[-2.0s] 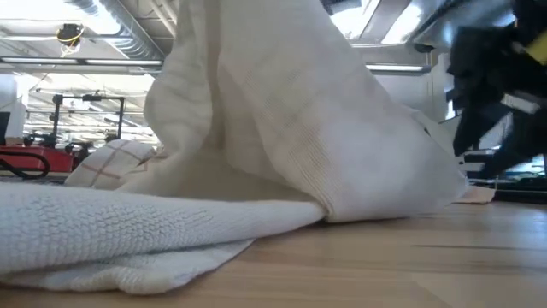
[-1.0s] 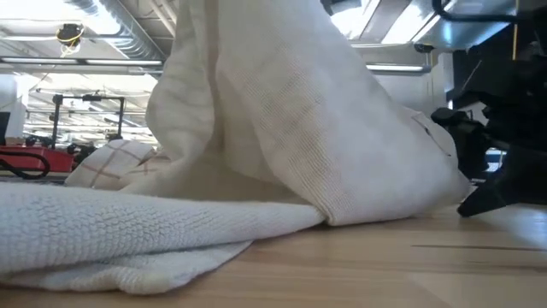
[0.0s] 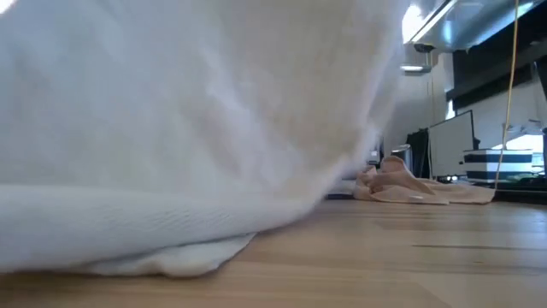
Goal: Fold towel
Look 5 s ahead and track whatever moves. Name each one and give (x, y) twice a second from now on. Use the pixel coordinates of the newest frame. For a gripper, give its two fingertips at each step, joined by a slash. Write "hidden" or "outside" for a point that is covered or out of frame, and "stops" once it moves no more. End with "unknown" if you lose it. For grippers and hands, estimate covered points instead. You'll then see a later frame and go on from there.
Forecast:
white towel: (192, 115) (227, 103) (247, 101) (267, 98) (248, 130) (222, 148) (201, 159) (199, 162) (197, 166) (197, 169) (207, 161)
robot's left gripper: outside outside outside outside outside (88, 45)/(87, 45) (76, 57)/(76, 56) (76, 56)/(76, 56) (78, 54)/(78, 54) (78, 54)/(78, 54) (84, 33)/(83, 33)
robot's right gripper: outside outside outside outside (424, 51)/(424, 51) (409, 166)/(408, 166) (438, 182)/(420, 175) (401, 190)/(389, 186) (409, 183)/(394, 188) (383, 188)/(376, 190) (385, 124)/(384, 124)

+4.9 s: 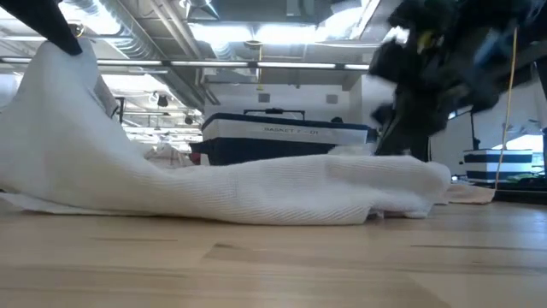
white towel: (197, 171) (238, 126) (262, 99) (266, 93) (246, 90) (257, 90) (234, 90) (202, 90) (185, 91) (232, 95) (254, 105)
robot's left gripper: (80, 49)/(80, 49) outside outside outside outside outside outside outside outside outside outside
robot's right gripper: (377, 153)/(376, 153) outside outside outside outside outside outside outside outside outside outside

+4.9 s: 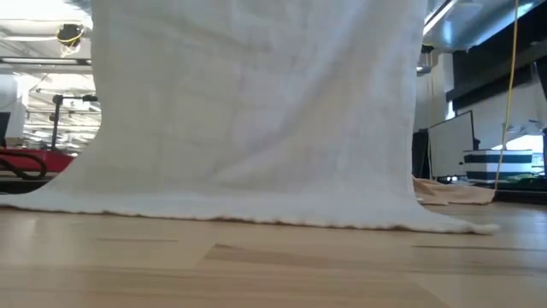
white towel: (255, 101) (251, 120) (247, 139) (244, 158) (261, 171) (261, 175) (257, 176) (252, 177) (248, 179) (252, 185) (261, 204)
robot's left gripper: outside outside outside outside outside outside outside outside outside outside (146, 63)/(152, 68)
robot's right gripper: outside outside outside outside outside outside outside (426, 17)/(426, 18) (417, 49)/(417, 49) (386, 58)/(386, 58) (373, 100)/(378, 96)

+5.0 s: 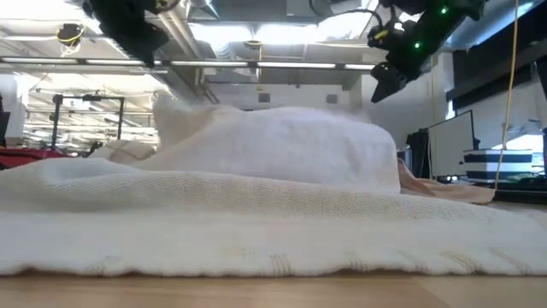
white towel: (261, 204) (261, 206) (263, 210) (267, 217) (269, 222) stops
robot's left gripper: (146, 63)/(152, 68) (133, 45)/(130, 26) outside outside outside (126, 11)/outside (159, 101)/(161, 105) (181, 128)/(182, 132) (191, 142)/(190, 146) (193, 154)/(190, 154) (186, 146)/(186, 146)
robot's right gripper: (373, 100)/(378, 96) (419, 45)/(408, 65) (543, 169)/(478, 177) outside outside (482, 50)/(453, 72) (393, 125)/(391, 124) (397, 127)/(391, 125) (395, 128)/(386, 120) (394, 129)/(382, 119) (383, 84)/(376, 81)

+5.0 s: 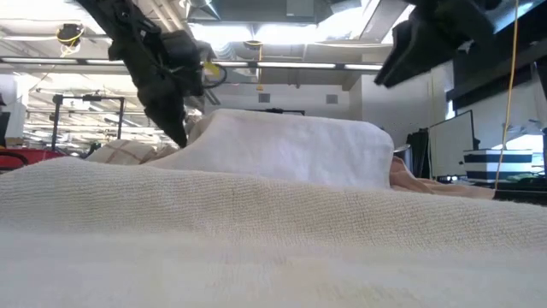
white towel: (269, 222) (268, 221) (268, 221) (268, 221) (268, 221) (268, 221) (271, 218) (275, 214) (279, 210) (286, 200) (289, 191)
robot's left gripper: (186, 146)/(186, 146) (189, 93)/(189, 93) (189, 95)/(189, 94) (189, 95)/(189, 95) (189, 95)/(189, 95) (189, 95)/(189, 95) (188, 97)/(188, 97) (188, 97)/(188, 97) (181, 73)/(181, 73) (180, 35)/(180, 35) (158, 22)/(158, 22)
robot's right gripper: (383, 84)/(376, 81) (359, 98)/(363, 95) (336, 123)/(343, 131) (338, 130)/(341, 133) (341, 127)/(341, 127) (343, 126)/(348, 130) (337, 129)/(343, 134) (340, 124)/(341, 124) (363, 60)/(363, 60) (408, 11)/(408, 11) (442, 11)/(442, 11)

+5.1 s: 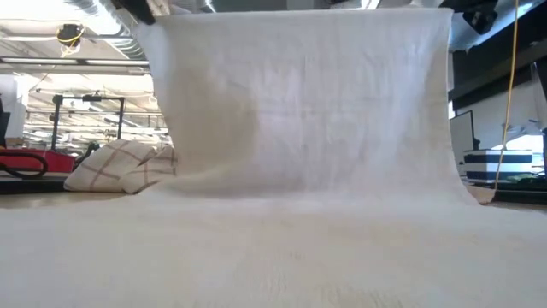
white towel: (289, 190) (282, 181) (275, 163) (273, 163) (273, 162) (273, 160) (273, 162) (273, 197) (273, 223) (273, 238) (273, 241)
robot's left gripper: (151, 23)/(151, 23) (119, 29)/(119, 29) outside outside outside outside outside outside (36, 181)/(14, 187) (108, 193)/(105, 204) (143, 164)/(144, 171)
robot's right gripper: (443, 8)/(443, 8) (458, 13)/(458, 13) outside outside outside outside outside outside (457, 148)/(444, 148) (420, 198)/(413, 182) (420, 185)/(413, 172)

